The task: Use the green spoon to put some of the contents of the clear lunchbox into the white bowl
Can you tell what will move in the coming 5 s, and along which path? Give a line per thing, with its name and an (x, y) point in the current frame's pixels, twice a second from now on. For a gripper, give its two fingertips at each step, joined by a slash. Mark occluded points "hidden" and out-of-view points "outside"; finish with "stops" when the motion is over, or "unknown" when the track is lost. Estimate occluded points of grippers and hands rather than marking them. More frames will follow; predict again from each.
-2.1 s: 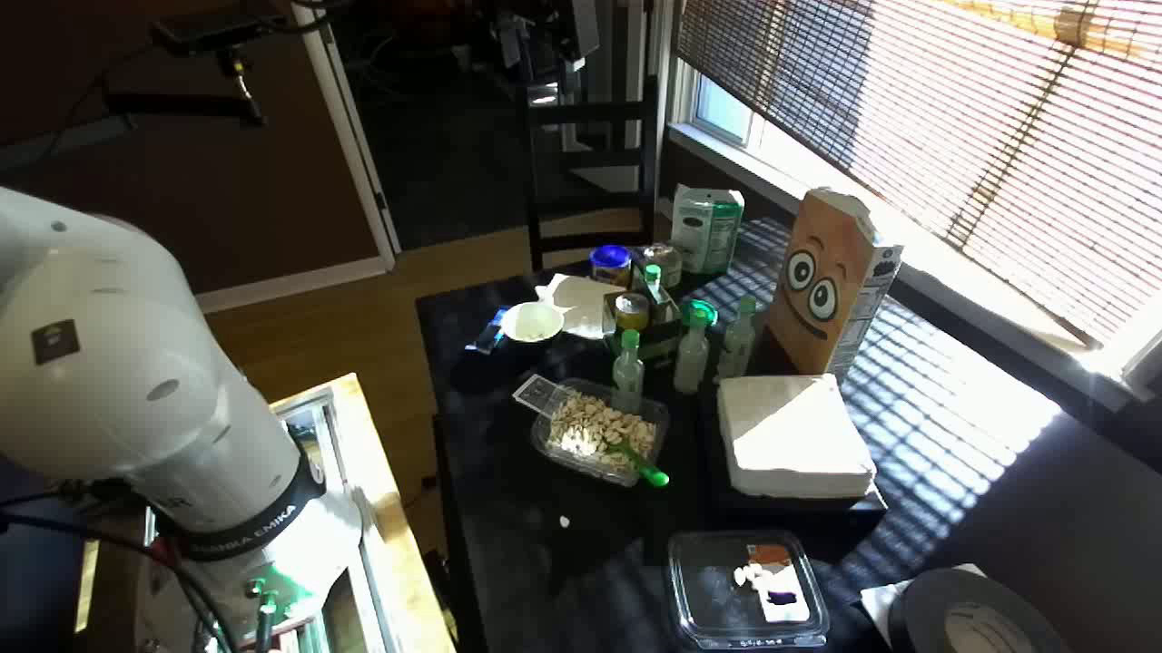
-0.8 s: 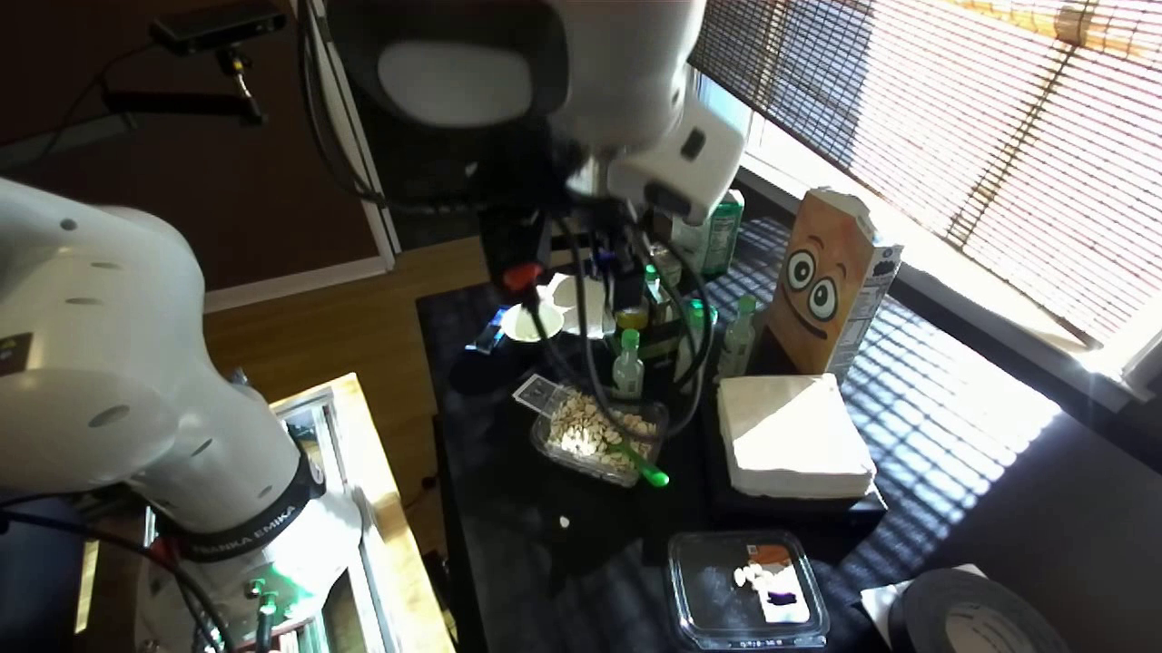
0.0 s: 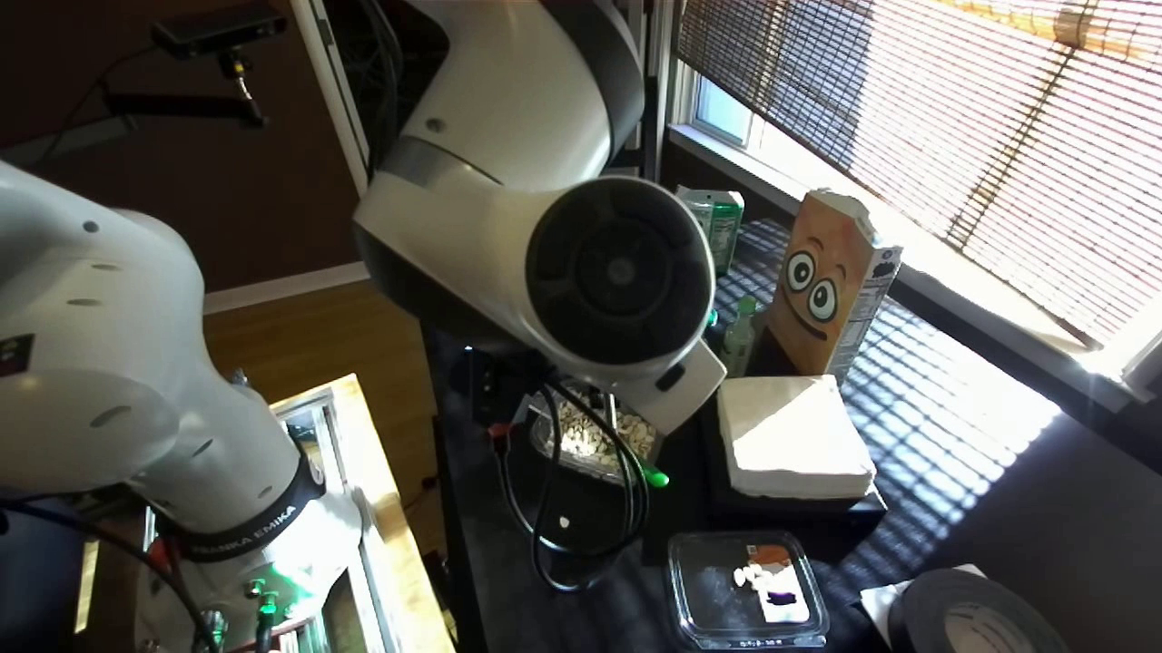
gripper: (600, 377)/(599, 299) (606, 373)/(613, 298) (609, 442)/(628, 375) (606, 478)/(631, 413) (611, 486)/(618, 418) (625, 485)/(628, 422) (630, 491)/(635, 429) (652, 497)/(655, 444) (653, 494)/(653, 449) (651, 482)/(650, 455) (651, 476)/(650, 464)

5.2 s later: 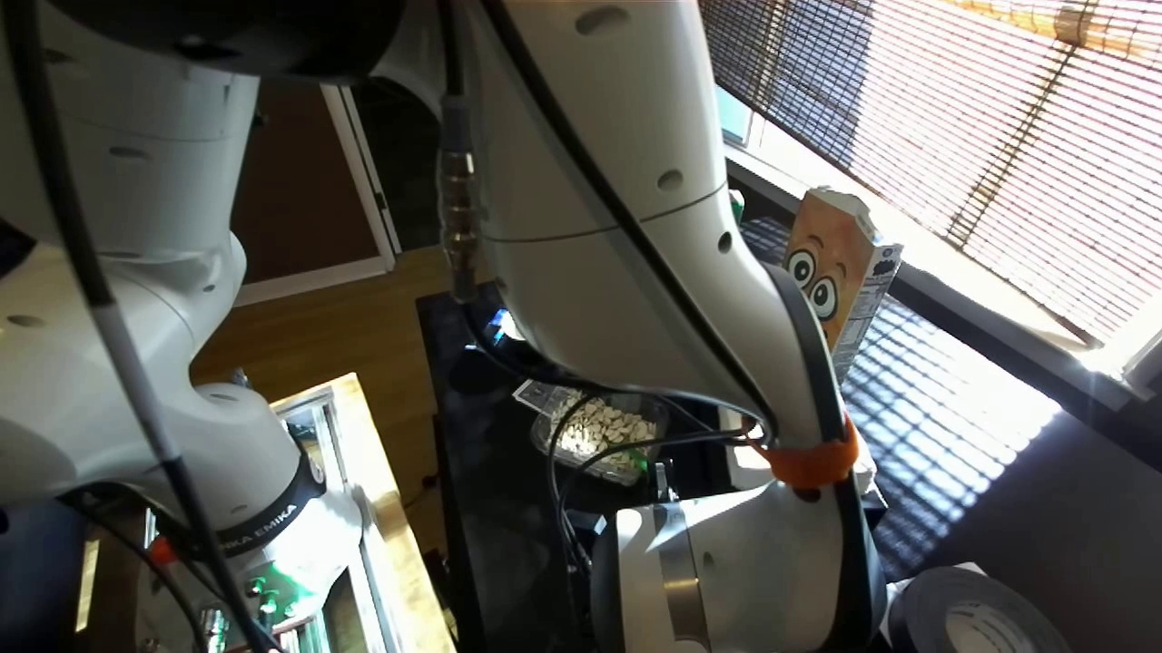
green spoon: (630, 459) (630, 458) hidden hidden (621, 443) (621, 433) (616, 428) (604, 407) (593, 386) (587, 367) (579, 347)
gripper: (652, 474)/(651, 467) (659, 482)/(656, 475) (646, 472)/(643, 465) (627, 456)/(626, 449) (633, 456)/(634, 449) (642, 455)/(644, 449) (642, 459)/(644, 452) (633, 444)/(634, 438) (617, 414)/(618, 408) (604, 380)/(604, 374) (605, 370)/(604, 364)

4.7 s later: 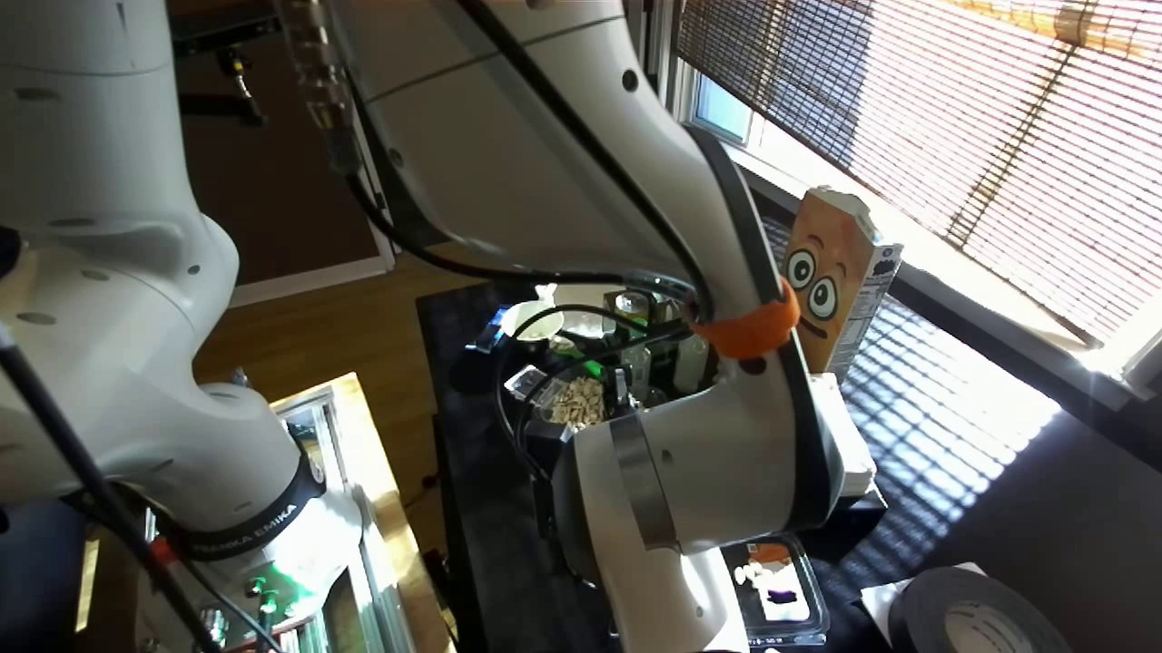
gripper: (604, 381)/(604, 374) (602, 360)/(601, 354) (589, 343)/(588, 337) (571, 321)/(570, 314) (576, 306)/(574, 300) (571, 301)/(567, 296) (566, 296)/(562, 292) (564, 293)/(559, 288) (564, 286)/(560, 282) (574, 311)/(570, 305) (615, 376)/(612, 370)

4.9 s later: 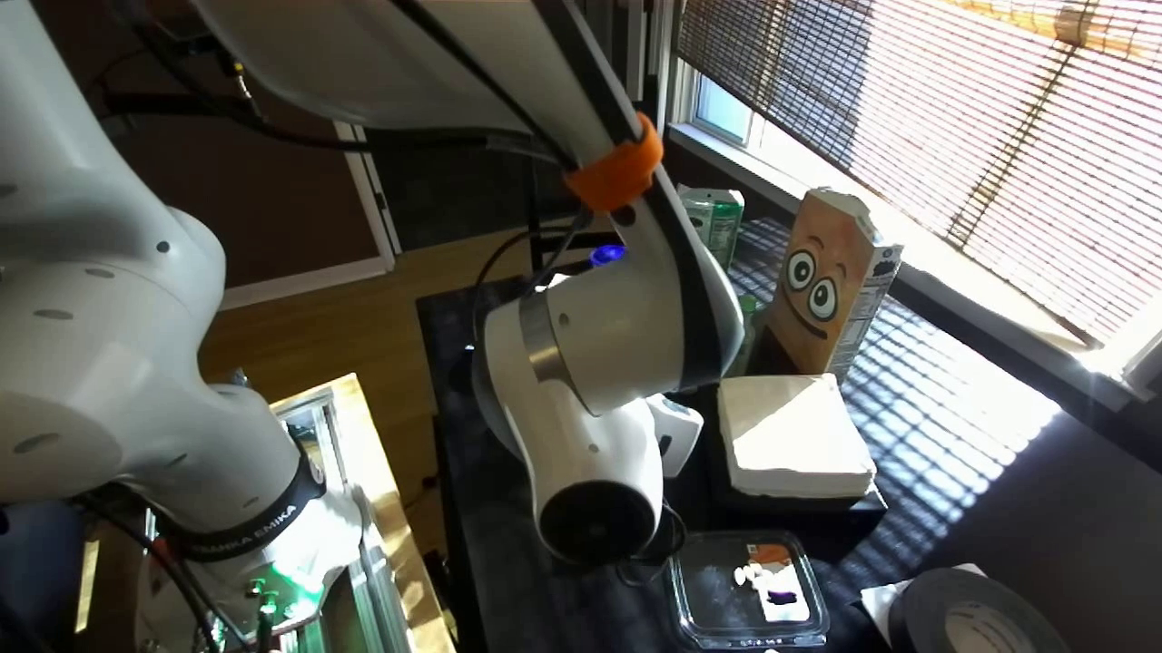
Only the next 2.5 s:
gripper: (603, 357)/(600, 350) (640, 428)/(637, 421) (667, 440)/(664, 433) (691, 446)/(688, 438) (688, 430)/(686, 421) (675, 482)/(666, 441)

